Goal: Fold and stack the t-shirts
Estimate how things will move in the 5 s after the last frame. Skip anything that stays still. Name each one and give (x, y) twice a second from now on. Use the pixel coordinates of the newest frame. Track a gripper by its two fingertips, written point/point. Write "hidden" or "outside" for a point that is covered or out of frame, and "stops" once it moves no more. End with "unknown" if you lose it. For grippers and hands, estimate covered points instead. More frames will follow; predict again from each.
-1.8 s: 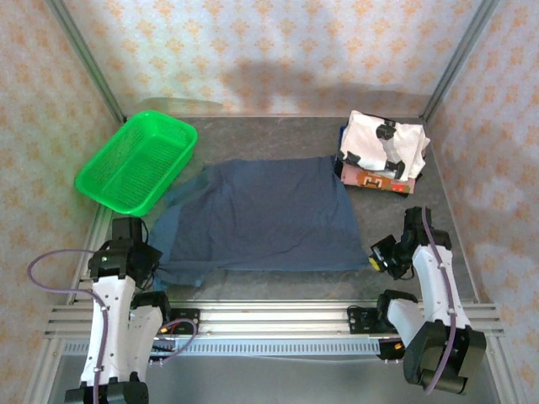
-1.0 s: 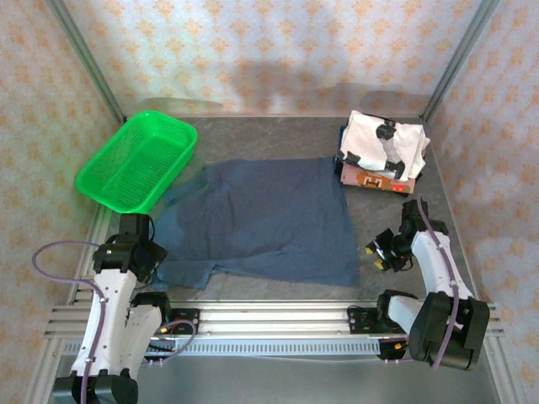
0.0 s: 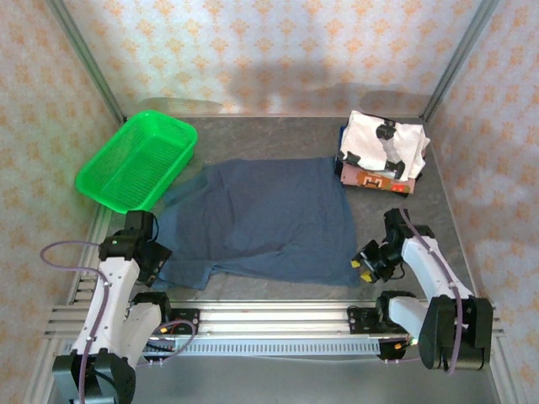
blue t-shirt: (259, 223) (259, 223) (259, 223) (258, 223) (258, 222) (258, 220) (258, 219) (258, 218) (258, 218) (256, 212) (255, 211)
robot's left gripper: (151, 275)/(162, 259) (152, 277)/(163, 262) (153, 272)/(164, 258) (154, 272)/(164, 258) (155, 270)/(166, 256) (163, 273)/(174, 261) (168, 274)/(176, 266) (171, 266)/(171, 266) (166, 259)/(166, 259) (159, 247)/(159, 247) (162, 236)/(162, 236)
robot's right gripper: (355, 266)/(362, 275) (349, 277)/(357, 285) (350, 278)/(356, 284) (351, 276)/(356, 281) (355, 260)/(355, 260) (364, 254)/(365, 254) (364, 254)/(364, 255) (364, 255)/(364, 255) (364, 253)/(364, 253) (364, 238)/(364, 238) (361, 231)/(362, 231)

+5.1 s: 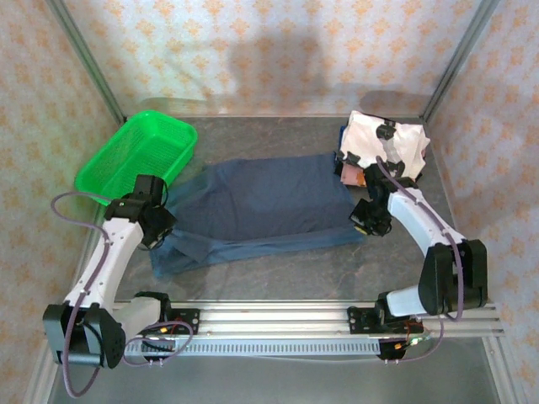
blue t-shirt: (255, 210) (255, 210) (255, 209) (257, 208) (257, 208) (257, 208) (257, 209) (262, 212) (266, 215) stops
robot's left gripper: (163, 232)/(163, 232) (167, 223)/(167, 223) (170, 218)/(170, 218) (166, 203)/(178, 194) (145, 192)/(168, 168) (157, 253)/(178, 231) (165, 263)/(179, 244) (166, 256)/(182, 237) (188, 253)/(201, 237) (204, 251)/(214, 238) (208, 250)/(213, 244)
robot's right gripper: (361, 229)/(361, 229) (359, 224)/(360, 224) (357, 221)/(358, 221) (351, 198)/(360, 203) (352, 171)/(374, 184) (348, 223)/(368, 238) (349, 228)/(360, 239) (364, 238)/(365, 238) (360, 234)/(376, 247) (343, 200)/(365, 217) (341, 202)/(362, 218)

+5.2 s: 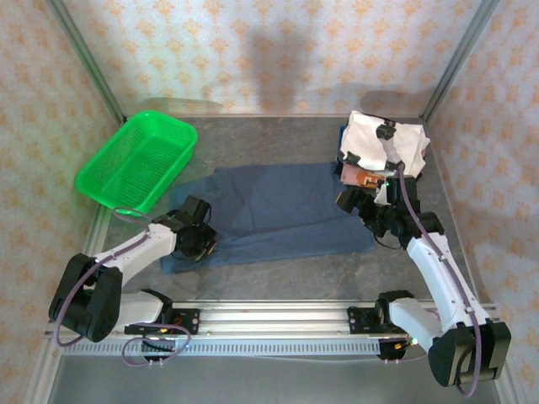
blue t-shirt: (267, 215) (267, 215) (267, 215) (267, 215) (267, 216) (266, 216) (263, 222) (261, 227) (261, 229) stops
robot's left gripper: (211, 246)/(211, 246) (220, 223)/(220, 223) (230, 207)/(230, 207) (222, 201)/(240, 191) (200, 230)/(214, 219) (184, 252)/(194, 243) (179, 258)/(191, 249) (170, 268)/(186, 255) (188, 177)/(209, 168) (208, 183)/(220, 180) (213, 177)/(223, 173)
robot's right gripper: (340, 202)/(362, 218) (340, 202)/(362, 218) (340, 206)/(362, 222) (340, 210)/(362, 227) (333, 225)/(353, 239) (347, 236)/(361, 244) (345, 245)/(357, 249) (343, 265)/(356, 267) (324, 216)/(352, 223) (307, 205)/(335, 211) (310, 219)/(338, 227)

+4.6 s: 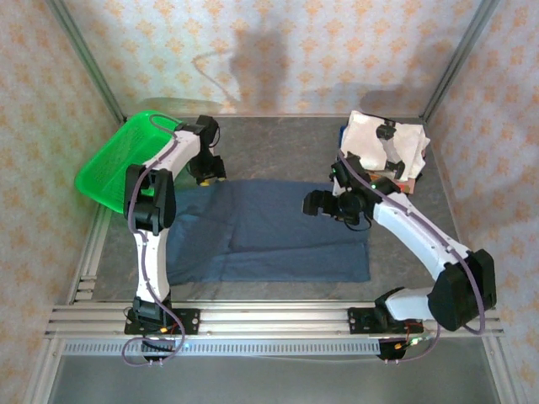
robot's left gripper: (208, 182)/(220, 180) (214, 179)/(223, 175) (219, 177)/(220, 177) (218, 164)/(218, 164) (213, 148)/(213, 148) (227, 148)/(227, 148) (229, 220)/(244, 220) (209, 192)/(225, 180) (220, 189)/(229, 182) (220, 196)/(229, 189) (224, 200)/(231, 194)
robot's right gripper: (308, 209)/(336, 215) (311, 220)/(338, 228) (309, 221)/(336, 229) (303, 227)/(330, 236) (305, 224)/(331, 234) (307, 224)/(334, 233) (311, 223)/(338, 233) (312, 224)/(339, 235) (309, 222)/(336, 232) (313, 218)/(340, 228) (317, 212)/(344, 223)

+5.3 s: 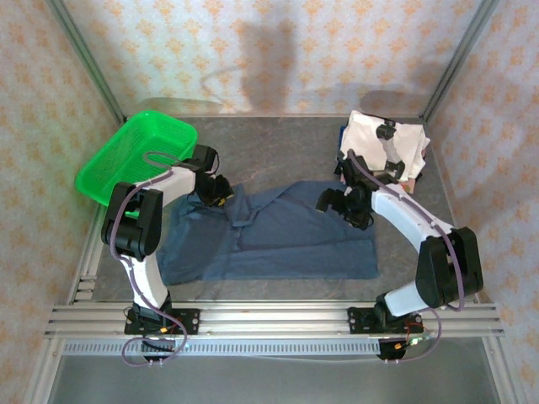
stack of folded t-shirts: (382, 153) (382, 153) (384, 146) (386, 139) (387, 134) stops
robot's left gripper: (226, 198)/(230, 195) (224, 176)/(224, 176) (218, 172)/(218, 172) (214, 171)/(214, 171) (211, 176)/(211, 176) (213, 173)/(213, 173) (213, 173)/(213, 173) (217, 163)/(217, 163) (207, 149)/(207, 149) (201, 146)/(201, 146) (203, 148)/(203, 148)
robot's right gripper: (323, 210)/(350, 222) (358, 191)/(378, 205) (364, 192)/(373, 196) (372, 177)/(381, 182) (367, 172)/(379, 179) (363, 177)/(375, 185) (364, 180)/(372, 185) (364, 179)/(366, 180) (363, 171)/(363, 171) (367, 159)/(368, 159) (357, 174)/(364, 178)

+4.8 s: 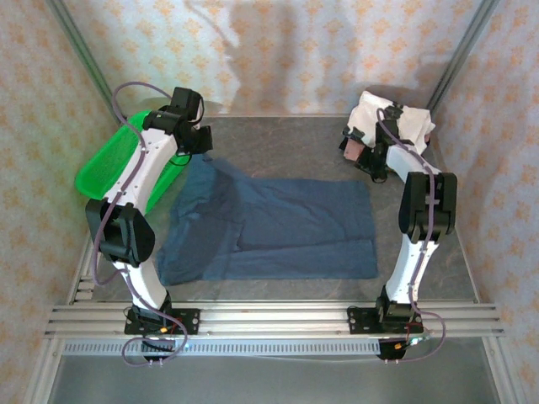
blue t-shirt: (264, 225) (264, 225) (264, 226) (264, 226) (264, 226) (264, 226) (264, 226) (264, 224) (265, 227) (265, 235) (266, 239)
robot's left gripper: (202, 146)/(202, 146) (203, 148)/(203, 148) (203, 151)/(203, 151) (201, 155)/(201, 155) (201, 155)/(201, 155) (200, 155)/(200, 155) (200, 155)/(200, 155) (196, 153)/(196, 153) (188, 161)/(188, 161) (188, 190)/(188, 190) (189, 231)/(189, 231)
robot's right gripper: (359, 166)/(367, 171) (357, 177)/(364, 181) (361, 180)/(362, 180) (360, 174)/(361, 175) (358, 168)/(366, 172) (357, 180)/(366, 184) (361, 181)/(361, 181) (364, 175)/(364, 175) (367, 176)/(367, 176) (369, 191)/(370, 191) (369, 209)/(369, 209)

